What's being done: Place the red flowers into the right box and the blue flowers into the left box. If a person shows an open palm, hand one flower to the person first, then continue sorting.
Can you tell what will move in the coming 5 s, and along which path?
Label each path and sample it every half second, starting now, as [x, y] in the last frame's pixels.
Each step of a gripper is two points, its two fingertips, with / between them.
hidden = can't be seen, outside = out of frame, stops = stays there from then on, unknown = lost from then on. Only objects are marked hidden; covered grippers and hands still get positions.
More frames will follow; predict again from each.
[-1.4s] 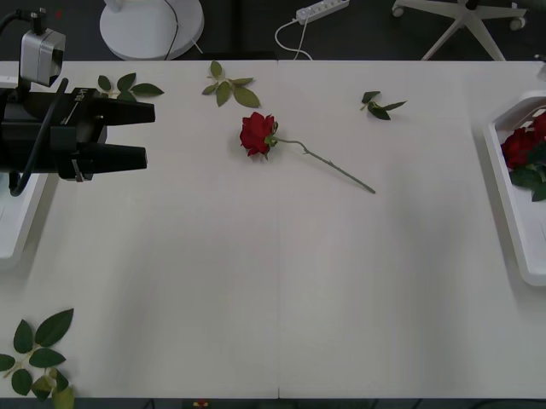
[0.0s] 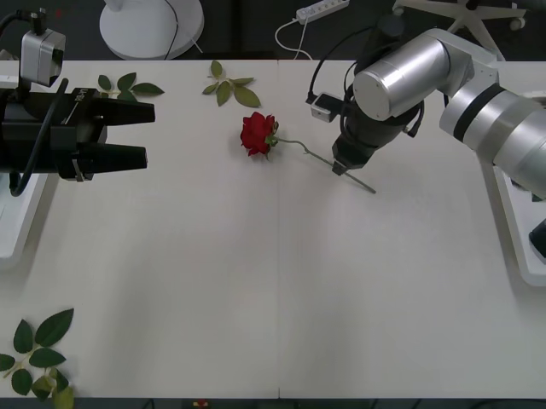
red rose with green stem: [283, 144] [283, 144] [283, 144] [281, 146] [281, 155] [298, 162] [346, 123] [467, 101] [539, 88] hidden [542, 130]
right gripper: [337, 173]/[357, 135] [315, 185]/[335, 147] [307, 189]/[327, 153] [310, 186]/[321, 165] [318, 182]/[321, 177] [334, 190]/[337, 185] [357, 164]/[359, 158] outside outside outside outside

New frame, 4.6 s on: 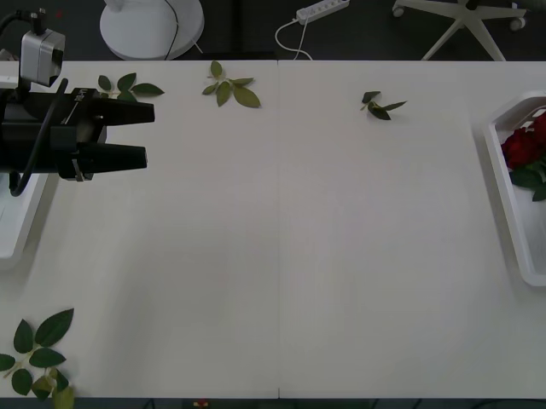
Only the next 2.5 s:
red rose with green stem: hidden [542, 130] [490, 178] [489, 195] stops
right gripper: outside outside outside outside [499, 141]/[492, 84] [451, 162]/[443, 101]

